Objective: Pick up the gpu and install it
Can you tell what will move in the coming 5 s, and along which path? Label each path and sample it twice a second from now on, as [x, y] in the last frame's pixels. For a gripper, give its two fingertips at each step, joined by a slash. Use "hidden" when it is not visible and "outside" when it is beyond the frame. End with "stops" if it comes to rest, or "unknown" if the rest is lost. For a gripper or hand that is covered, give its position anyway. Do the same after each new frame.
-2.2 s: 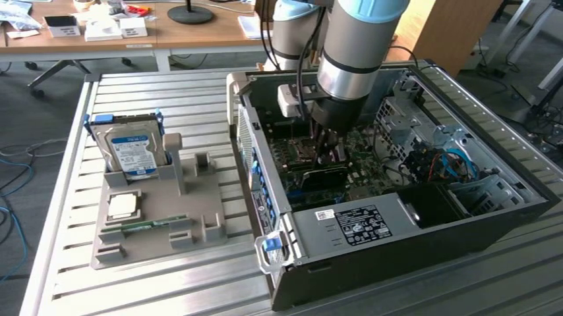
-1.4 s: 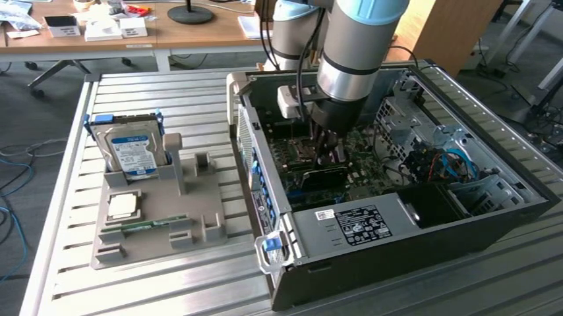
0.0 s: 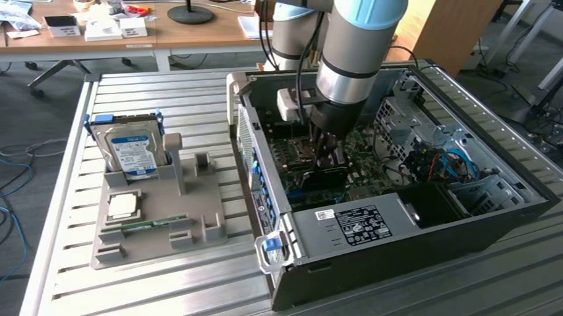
gripper: [317, 169]/[317, 169] [317, 169]/[317, 169] [317, 169]/[317, 170] [317, 170]/[317, 170] [316, 170]/[316, 170] [316, 170]/[316, 170] [316, 170]/[316, 170] [316, 170]/[316, 170] [317, 168]/[317, 168] [318, 162]/[318, 163] [320, 156]/[320, 156]

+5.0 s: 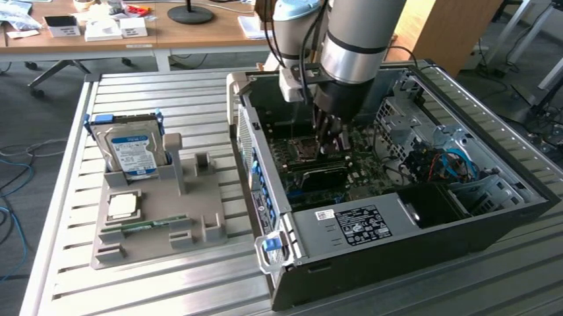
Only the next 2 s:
gripper: [320, 156]/[320, 156] [322, 151]/[322, 151] [323, 146]/[323, 146] [324, 141]/[325, 141] [326, 138]/[326, 138]

